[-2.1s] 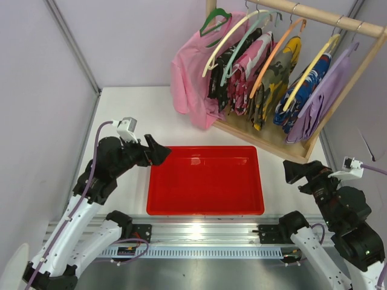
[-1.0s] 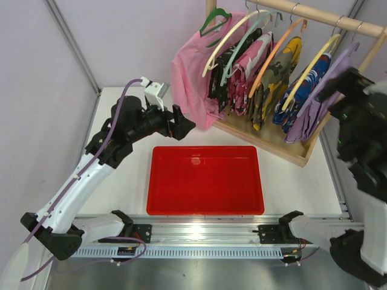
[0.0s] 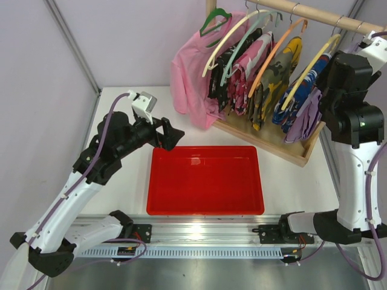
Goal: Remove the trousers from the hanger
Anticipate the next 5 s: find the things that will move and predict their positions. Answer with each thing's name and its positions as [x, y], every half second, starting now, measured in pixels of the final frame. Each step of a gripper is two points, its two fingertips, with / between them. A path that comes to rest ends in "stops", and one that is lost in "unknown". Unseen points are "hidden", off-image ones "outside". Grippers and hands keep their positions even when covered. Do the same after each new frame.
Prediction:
lilac trousers: [317, 103] [316, 100] [318, 103] [317, 104] [318, 103] [319, 101] [322, 100] [321, 100] [318, 97] [315, 93] [315, 95]
lilac hanger: [330, 76] [326, 71] [329, 74] [330, 74] [330, 75] [332, 74] [334, 74] [333, 75] [329, 72] [325, 68] [331, 75]
robot's right gripper: [330, 74]/[349, 84] [320, 71]/[341, 81] [318, 74]/[338, 83] [322, 78]/[336, 84] [324, 74]/[338, 81] [328, 78]/[331, 80] [325, 85]/[331, 88] [325, 85]/[331, 87] [327, 86]/[330, 88] [324, 72]/[327, 72] [323, 79]/[327, 80]

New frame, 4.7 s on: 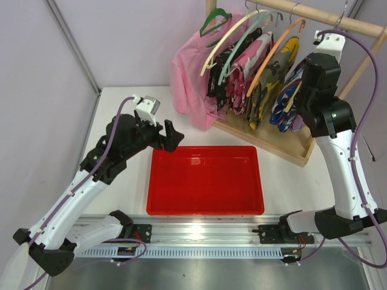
lilac trousers: [313, 94] [316, 96] [312, 117] [295, 149] [270, 166] [239, 144] [231, 121] [236, 122] [242, 126] [242, 131] [244, 138]
lilac hanger: [325, 68] [335, 81] [343, 102] [317, 129] [288, 143] [258, 122] [246, 95] [252, 97] [261, 103] [266, 110] [269, 120]
robot's left gripper: [164, 127]/[183, 135] [165, 128]/[184, 136] [174, 130]/[191, 140] [183, 129]/[198, 141] [201, 132]/[213, 149] [202, 114]/[214, 135] [198, 111]/[214, 130] [219, 132]/[242, 149] [239, 146]/[263, 162] [227, 157]/[251, 168] [205, 159]/[227, 168]
robot's right gripper: [324, 73]/[327, 73] [328, 88]/[332, 89] [334, 118]/[337, 119] [319, 152]/[322, 152] [295, 174]/[297, 173] [270, 149]/[271, 147] [253, 117]/[254, 116] [254, 114]/[255, 114] [270, 127]/[272, 127] [273, 139]/[275, 138] [276, 146]/[278, 146]

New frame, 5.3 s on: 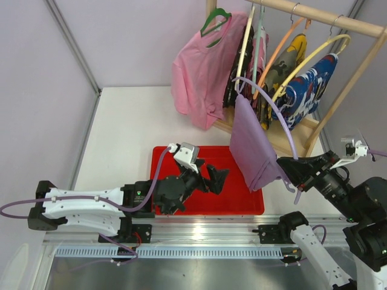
lilac trousers: [253, 147] [244, 161] [249, 163] [263, 152] [260, 156] [260, 155] [273, 147] [256, 158] [248, 156] [236, 153] [221, 151]
lilac hanger: [275, 130] [267, 138] [272, 140] [285, 135] [277, 140] [274, 139] [288, 135] [268, 145] [252, 145] [223, 159] [200, 159]
red tray: [205, 180] [205, 180] [205, 180] [205, 180] [205, 180] [205, 180] [205, 180] [205, 180] [205, 180] [202, 178] [189, 175]
robot's left gripper: [205, 160]/[227, 169] [201, 162]/[223, 171] [200, 163]/[222, 171] [218, 168]/[238, 172] [237, 171]/[255, 175] [256, 163]/[275, 168] [257, 166]/[276, 171] [233, 174]/[251, 177] [209, 169]/[227, 172] [202, 162]/[219, 165] [176, 156]/[193, 155]
robot's right gripper: [279, 157]/[280, 156] [272, 164]/[273, 162] [275, 165]/[277, 165] [291, 160]/[293, 159] [278, 164]/[279, 163] [279, 161]/[281, 161] [288, 158]/[290, 158] [268, 163]/[269, 162] [255, 159]/[256, 159] [222, 170]/[223, 169] [195, 172]/[197, 171]

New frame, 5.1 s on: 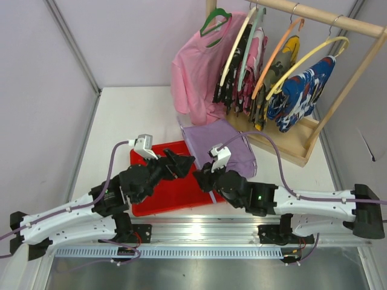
lilac trousers: [219, 151] [210, 152] [207, 152] [204, 153] [201, 155] [199, 156] [197, 158] [192, 164] [189, 167] [186, 170] [185, 172]
lilac hanger: [196, 158] [183, 162] [178, 162] [173, 160] [167, 159] [165, 160] [161, 162] [155, 167] [154, 169] [153, 171] [154, 172]
red tray: [186, 174] [180, 173] [177, 172] [174, 172] [171, 171] [170, 171] [169, 173] [172, 176] [173, 176] [175, 176] [177, 176]
robot's left gripper: [176, 157]/[193, 156] [169, 158]/[185, 154] [175, 156]/[180, 155] [173, 157]/[175, 156] [168, 156]/[170, 156] [166, 158]/[168, 158] [162, 158]/[164, 158] [154, 163]/[156, 163] [153, 168]/[155, 167] [154, 167]/[156, 167] [159, 167]/[160, 167]
robot's right gripper: [193, 172]/[195, 171] [180, 178]/[182, 177] [174, 179]/[176, 179] [175, 179]/[193, 172] [215, 184]/[231, 182] [220, 191]/[232, 190] [222, 189]/[225, 188] [228, 190]/[232, 190] [231, 193]/[235, 194] [214, 175]/[230, 173] [178, 185]/[194, 178]

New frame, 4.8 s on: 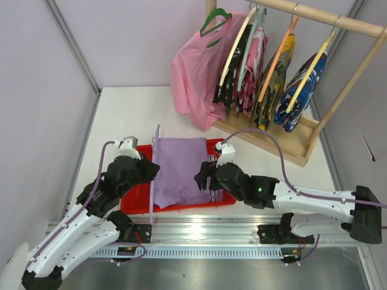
lilac hanger: [153, 172] [156, 172] [157, 171] [158, 168] [159, 168] [161, 168] [163, 168] [167, 167] [168, 167] [169, 167] [178, 164]
robot's left gripper: [157, 166]/[158, 166] [159, 166]/[160, 165] [161, 165]/[162, 165] [159, 165]/[161, 164] [161, 164]/[163, 163] [161, 165]/[163, 164] [148, 174]/[162, 166] [145, 171]/[159, 163] [155, 175]/[164, 170] [160, 172]/[160, 172] [157, 174]/[157, 174]
robot's right gripper: [195, 177]/[211, 173] [160, 192]/[175, 184] [153, 197]/[161, 192] [159, 192]/[161, 192] [154, 196]/[168, 188] [158, 193]/[162, 191] [163, 191]/[165, 191] [166, 189]/[168, 189] [167, 189]/[169, 188] [168, 188]/[170, 188] [185, 183]/[187, 183]

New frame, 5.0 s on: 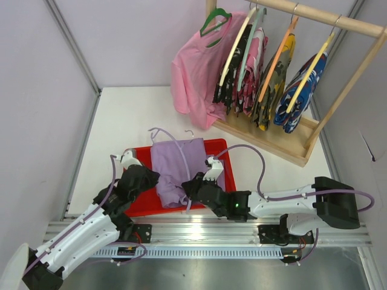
lilac hanger: [178, 164] [190, 166] [204, 164] [220, 163] [223, 160] [222, 156] [214, 152] [204, 136] [196, 123] [189, 117] [181, 124]
robot's left gripper: [157, 174]/[157, 174] [155, 177]/[155, 177] [153, 177]/[153, 177] [151, 178]/[151, 178] [152, 180]/[153, 180] [141, 168]/[160, 163] [179, 140]/[196, 140] [198, 135]/[214, 137] [208, 124]/[217, 121] [208, 120]/[208, 120] [198, 144]/[199, 145]
robot's right gripper: [184, 183]/[186, 183] [207, 186]/[209, 186] [223, 184]/[225, 184] [237, 182]/[240, 183] [234, 184]/[237, 184] [239, 178]/[242, 177] [232, 172]/[234, 171] [225, 149]/[227, 148] [214, 149]/[216, 147] [203, 150]/[221, 139] [216, 122]/[233, 112]

